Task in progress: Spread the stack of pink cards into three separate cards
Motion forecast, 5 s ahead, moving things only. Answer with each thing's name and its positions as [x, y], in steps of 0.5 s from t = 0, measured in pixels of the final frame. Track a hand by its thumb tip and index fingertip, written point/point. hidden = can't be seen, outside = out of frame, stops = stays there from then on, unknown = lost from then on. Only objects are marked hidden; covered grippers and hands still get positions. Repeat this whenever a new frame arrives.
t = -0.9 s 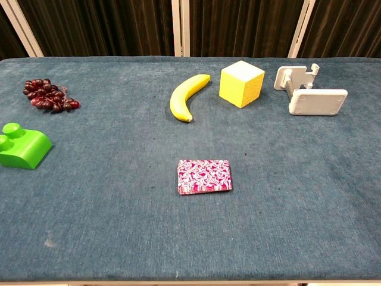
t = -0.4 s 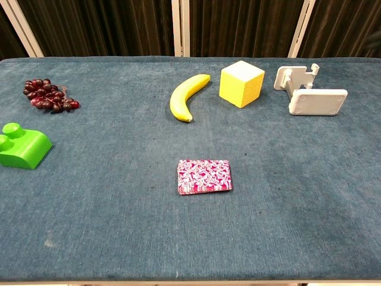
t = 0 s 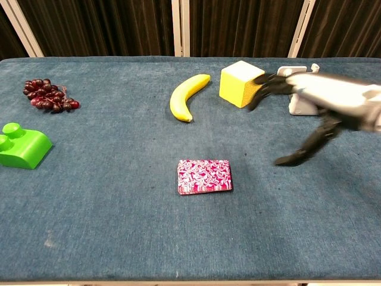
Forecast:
pink patterned card: [204, 176] [204, 176] [204, 176] [204, 176] [202, 175] [217, 143] [230, 138] [235, 139] [235, 139] hidden hidden
right robot hand: [276, 162]/[249, 108] [216, 191]/[197, 148] [205, 190]/[191, 153] [206, 193]/[193, 161] [202, 192]/[191, 161] [215, 159]/[206, 129] [230, 153]/[219, 126] [239, 151]/[223, 125] [221, 178]/[199, 147] [212, 191]/[190, 159] [211, 194]/[191, 164]

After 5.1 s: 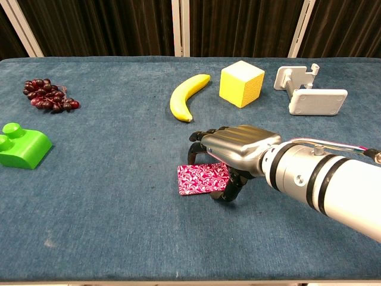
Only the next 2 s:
pink patterned card: [204, 179] [205, 176] [221, 159] [293, 171] [293, 181]
right robot hand: [211, 194]/[191, 165] [212, 192]/[192, 163] [229, 175]/[208, 144] [302, 188]/[276, 157] [336, 169]/[299, 113]

